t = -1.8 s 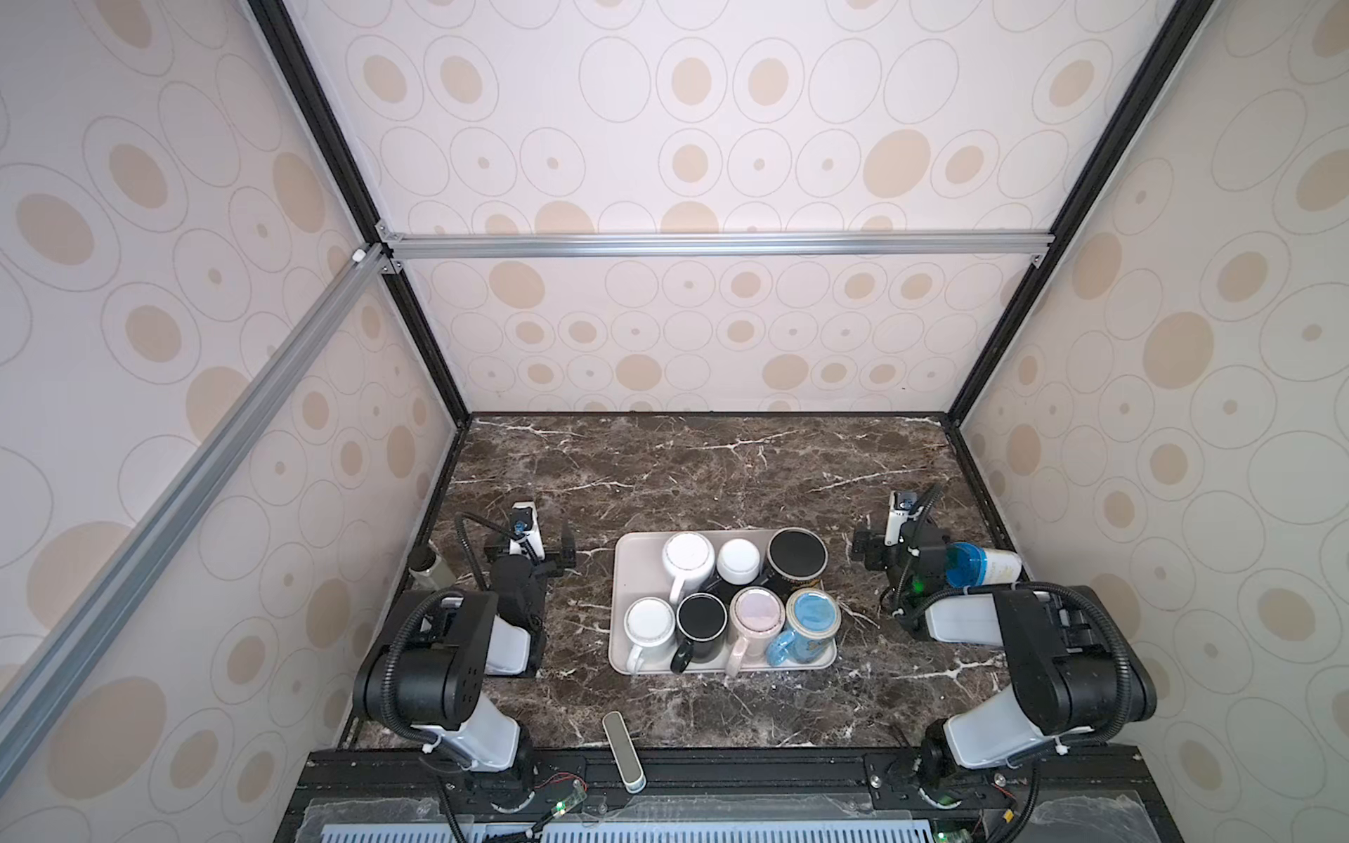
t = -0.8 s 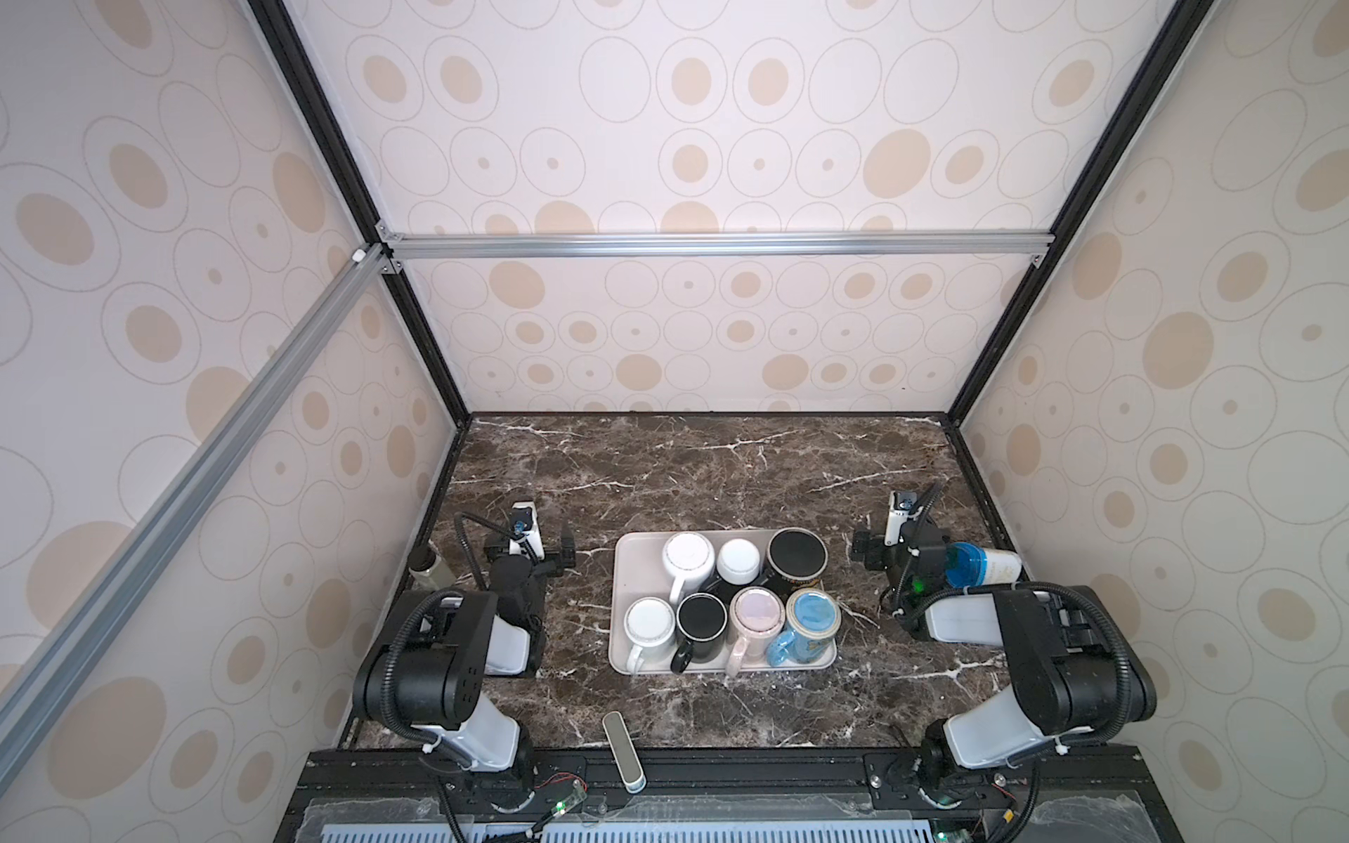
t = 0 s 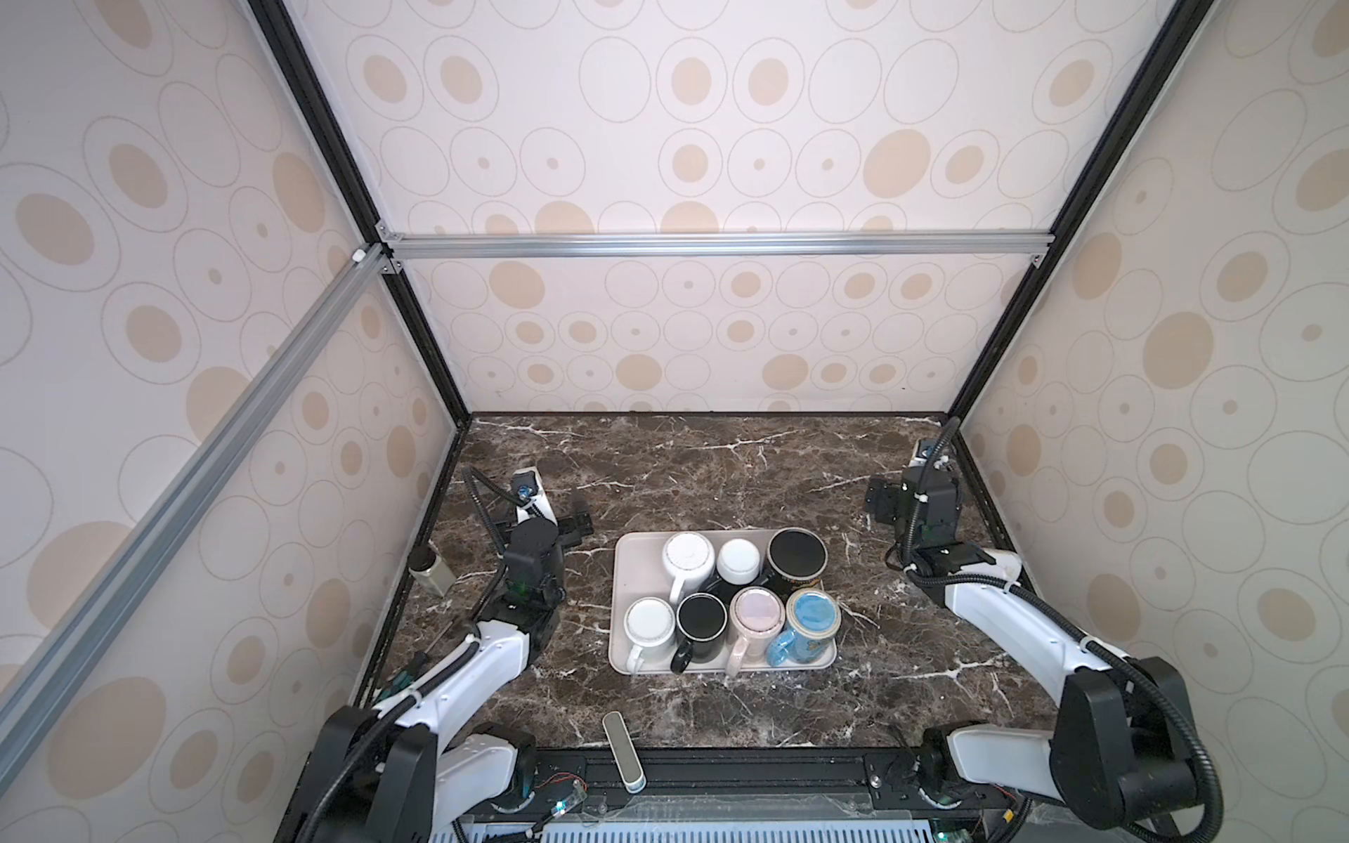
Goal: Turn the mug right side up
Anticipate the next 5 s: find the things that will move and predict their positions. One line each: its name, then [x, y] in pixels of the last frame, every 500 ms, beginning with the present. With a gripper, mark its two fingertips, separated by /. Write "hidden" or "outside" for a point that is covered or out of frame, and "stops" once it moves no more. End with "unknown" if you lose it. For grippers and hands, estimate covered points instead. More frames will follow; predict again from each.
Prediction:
robot's left gripper: [517, 498]/[572, 485] [544, 523]/[599, 510] [558, 525]/[613, 515] [541, 549]/[590, 531] stops
robot's right gripper: [881, 477]/[936, 488] [794, 492]/[836, 494] [672, 553]/[707, 554] [630, 630]/[657, 632] [619, 653]/[642, 657] [625, 662]/[646, 667] [633, 659]/[648, 663] [632, 657]/[639, 659] [639, 655]/[647, 656] [640, 656]/[651, 656] [643, 653]/[658, 653]

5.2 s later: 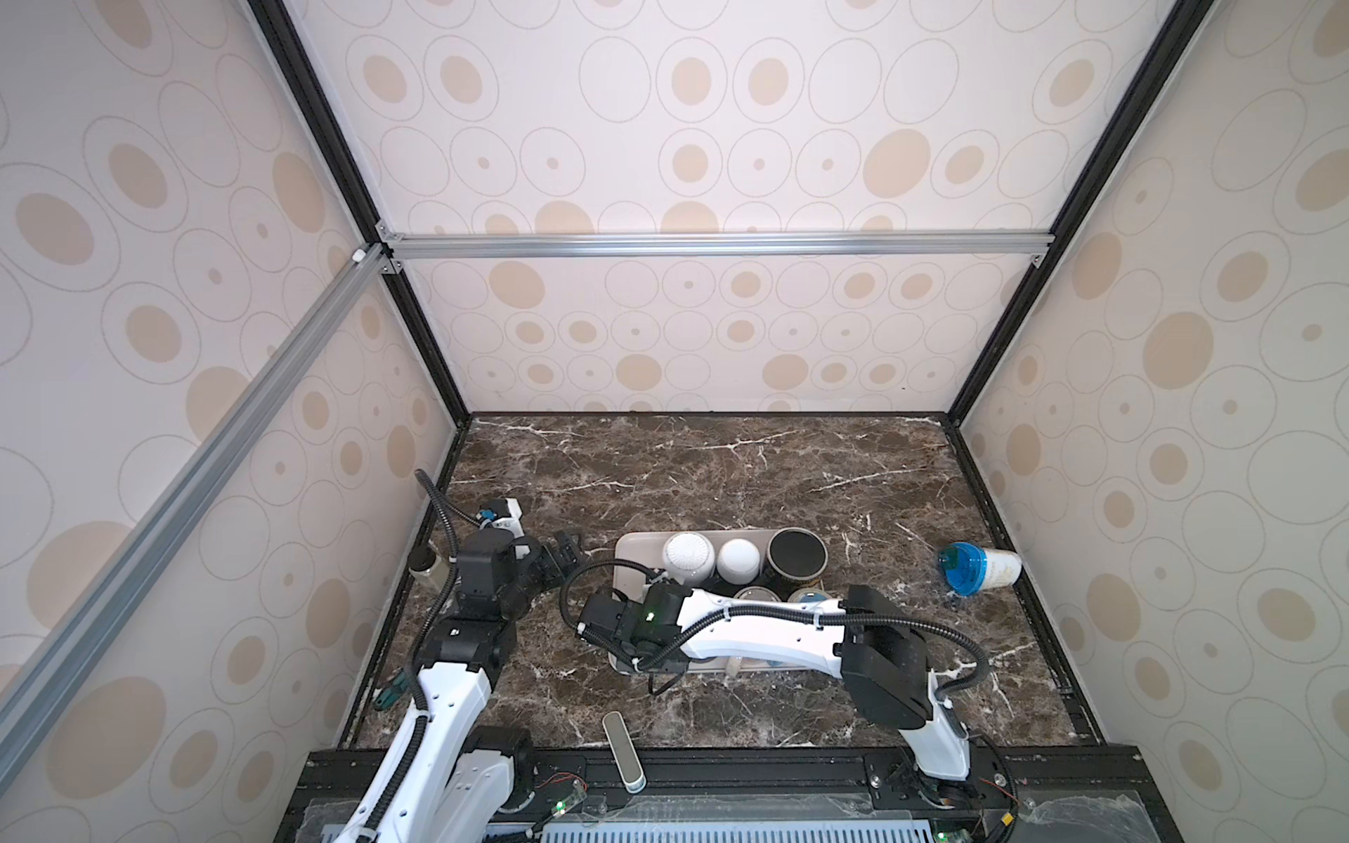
white mug with red interior: hidden hidden [650, 520] [686, 434] [700, 396] [687, 403] [679, 409] [669, 413] stops
robot's left gripper: [537, 552]/[580, 531] [531, 552]/[576, 530] [496, 481]/[546, 456] [563, 445]/[598, 433] [615, 455]/[632, 445] [647, 455]/[658, 445] [655, 446]/[662, 438] stops
robot's right gripper: [645, 653]/[658, 654] [647, 642]/[655, 642] [659, 531]/[666, 532] [706, 462]/[710, 464] [703, 425]/[703, 427] [692, 432]/[691, 435] [685, 442]/[685, 444] [674, 447]/[673, 449] [671, 446]/[671, 448] [667, 445]/[667, 447] [661, 451]/[661, 458]

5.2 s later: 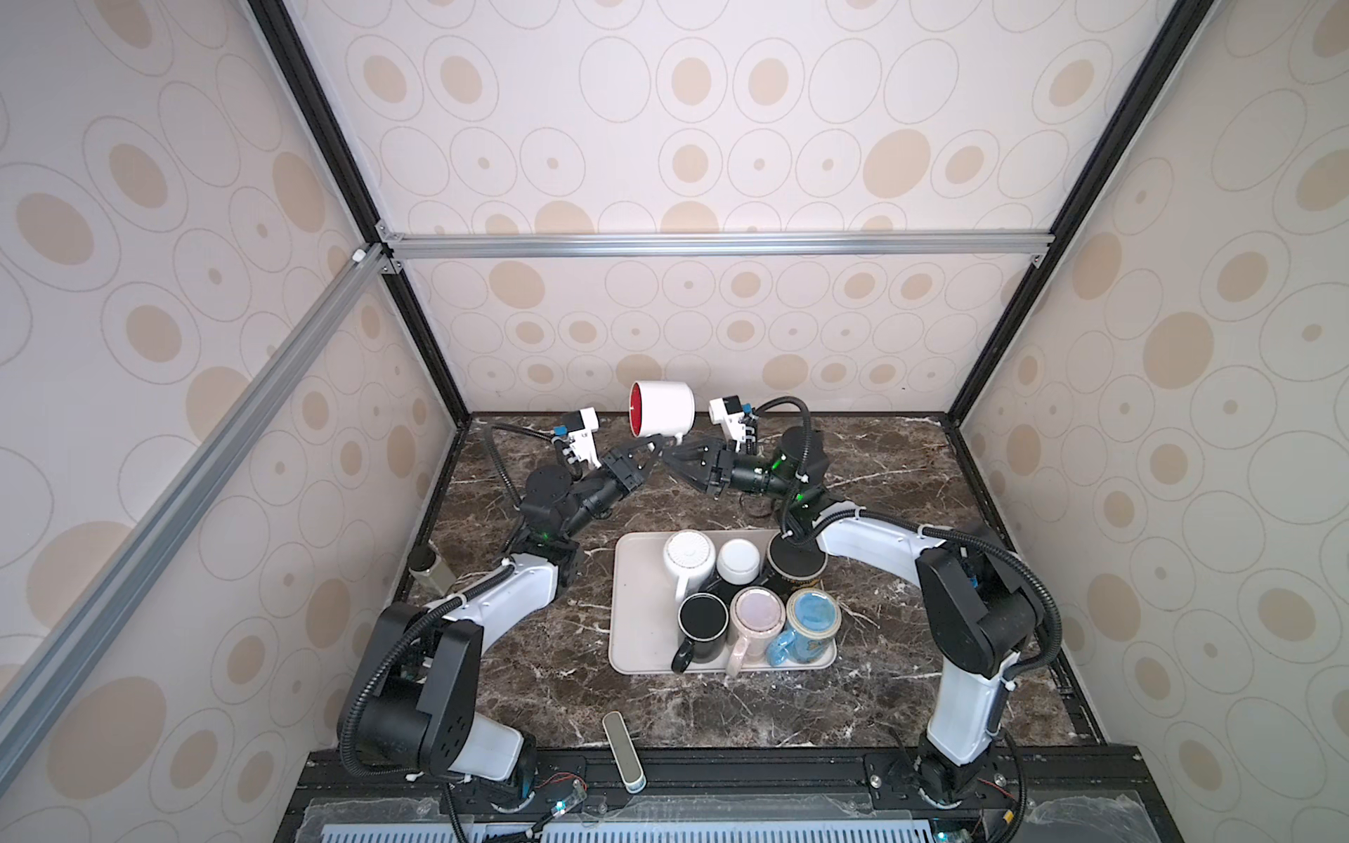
white mug with red interior: [662, 411] [651, 416] [607, 437] [627, 440] [656, 438] [627, 445] [592, 454] [589, 469] [588, 483] stops
robot's left gripper: [659, 440]/[660, 438] [656, 439]/[660, 436] [596, 467]/[602, 465] [642, 459]/[648, 458] [657, 453]/[663, 452] [601, 473]/[607, 472] [592, 477]/[598, 475] [585, 488]/[591, 487] [585, 502]/[592, 500] [583, 503]/[592, 501] [569, 485]/[596, 480]
robot's right gripper: [665, 457]/[664, 464] [732, 447]/[742, 458] [760, 480]/[784, 485] [778, 478]/[804, 483] [793, 477]/[819, 483] [785, 485]/[810, 491] [775, 492]/[799, 498] [772, 494]/[796, 499] [766, 497]/[790, 502] stops

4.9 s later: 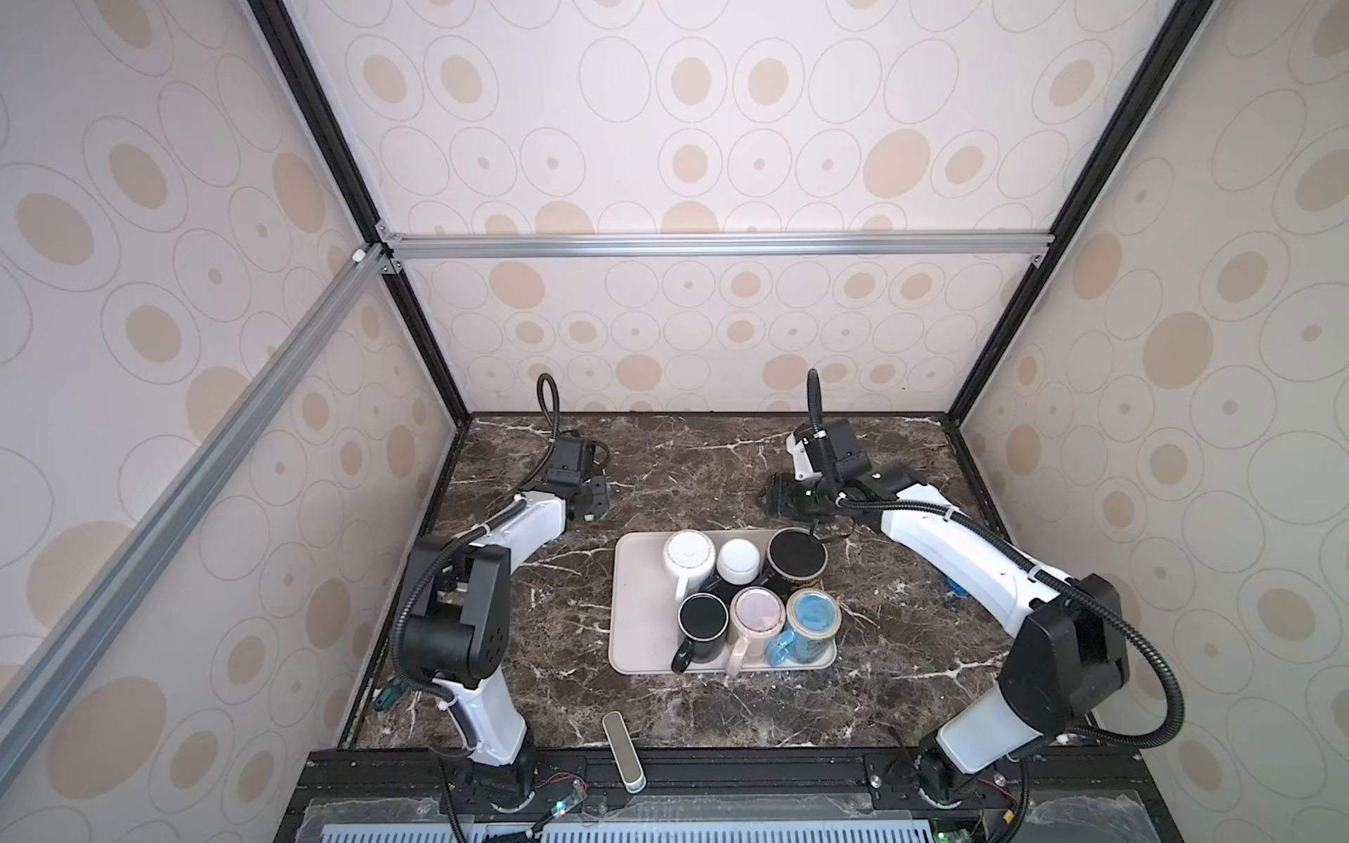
black mug: [700, 626] [700, 626] [700, 626] [700, 626] [700, 626] [700, 626] [700, 626] [700, 626] [697, 623] [696, 591] [698, 540]
robot's left gripper: [572, 493]/[598, 489] [581, 498]/[606, 492] [629, 543]/[653, 543] [666, 603]/[688, 611] [668, 635]/[691, 647] [674, 638]/[695, 648] [678, 644]/[695, 652] [681, 647]/[695, 653] [686, 646]/[692, 649] [672, 641]/[679, 644] [680, 569]/[687, 573]
robot's right gripper: [757, 500]/[784, 505] [741, 504]/[770, 506] [720, 540]/[746, 540] [746, 547]/[774, 547] [755, 551]/[783, 550] [757, 561]/[784, 561] [760, 565]/[787, 565] [764, 569]/[790, 570] [763, 566]/[788, 567] [750, 559]/[772, 559] [777, 498]/[798, 501]

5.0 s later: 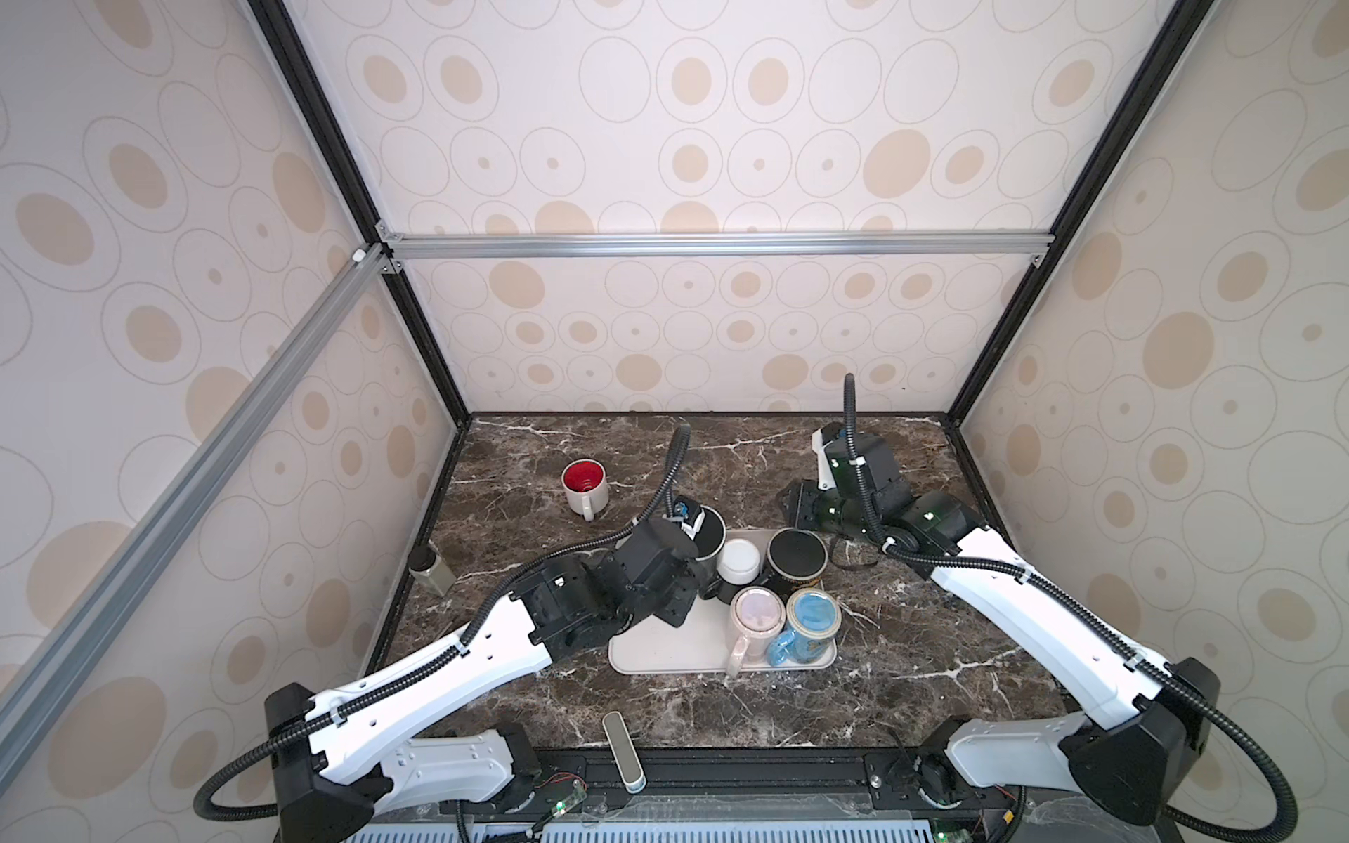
black mug: [698, 540] [664, 459] [687, 417] [691, 416] [690, 412] [691, 413] [687, 412] [682, 411] [688, 416] [681, 422] [662, 440]
robot's left gripper: [680, 569]/[687, 573] [658, 487]/[664, 487] [681, 447]/[684, 446] [685, 447]/[687, 445] [686, 443]/[687, 442] [689, 446]/[690, 445] [689, 444]/[688, 443] [686, 444]/[686, 442] [605, 455]/[631, 435] [573, 499]/[603, 474] [567, 504]/[597, 479]
robot's right gripper: [777, 498]/[798, 501] [762, 471]/[780, 478] [723, 469]/[734, 479] [713, 460]/[716, 470] [713, 448]/[713, 456] [708, 441]/[707, 449] [692, 440]/[691, 446] [687, 440]/[686, 443] [695, 456]/[697, 460] [665, 425]/[672, 426] [662, 451]/[670, 451]

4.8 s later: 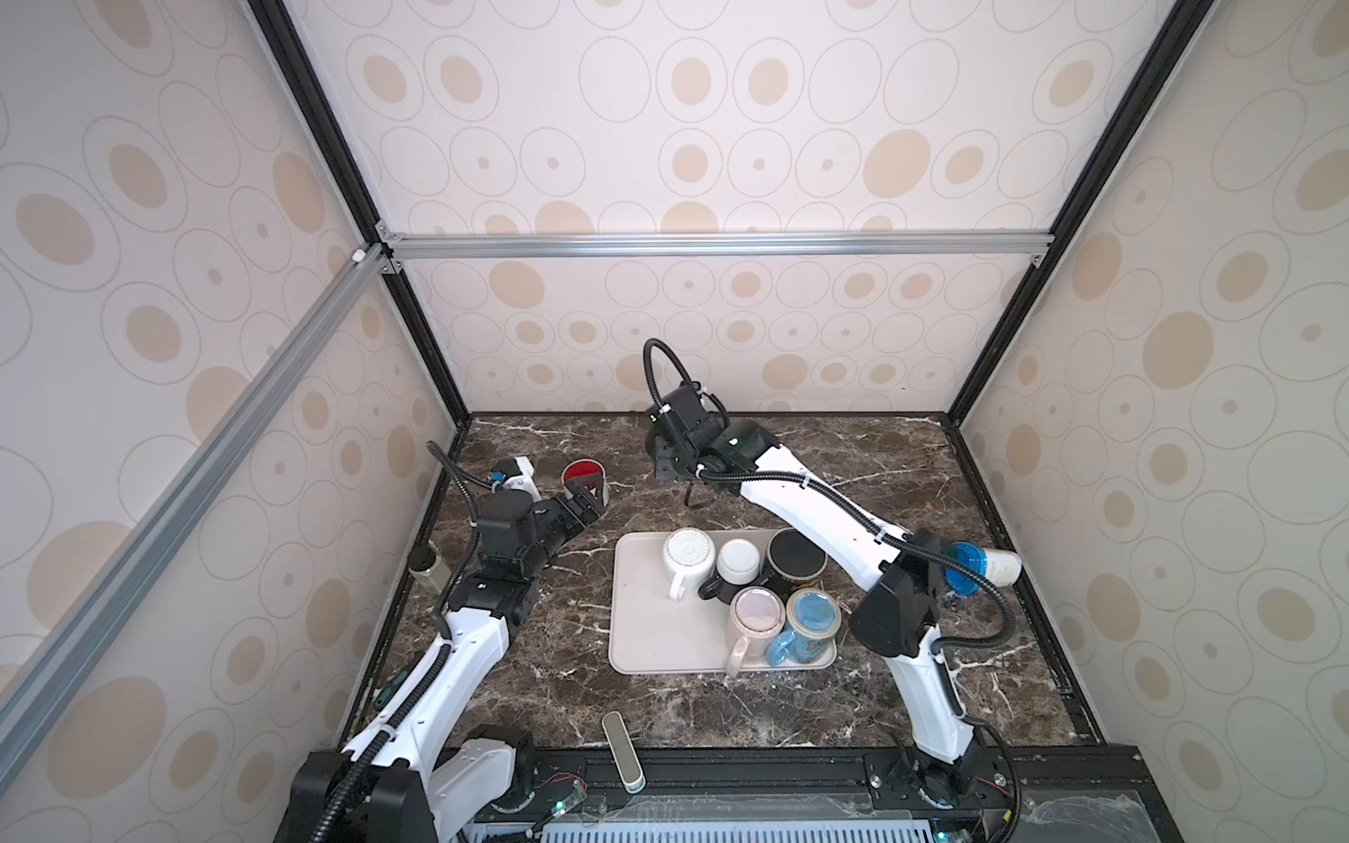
black mug: [668, 436] [652, 445] [640, 458] [635, 472] [631, 481] stops
robot's left gripper: [567, 502]/[598, 477] [567, 513]/[596, 488] [568, 521]/[596, 495] [569, 524]/[597, 499] [572, 529]/[600, 505] stops
robot's right gripper: [670, 455]/[677, 456] [654, 454]/[661, 453] [643, 488]/[650, 487] [640, 497]/[646, 496] [635, 501]/[641, 500] [635, 502]/[642, 501] [634, 506]/[640, 505] [620, 505]/[634, 504] [617, 508]/[632, 507] [621, 509]/[636, 507] [647, 482]/[663, 479]

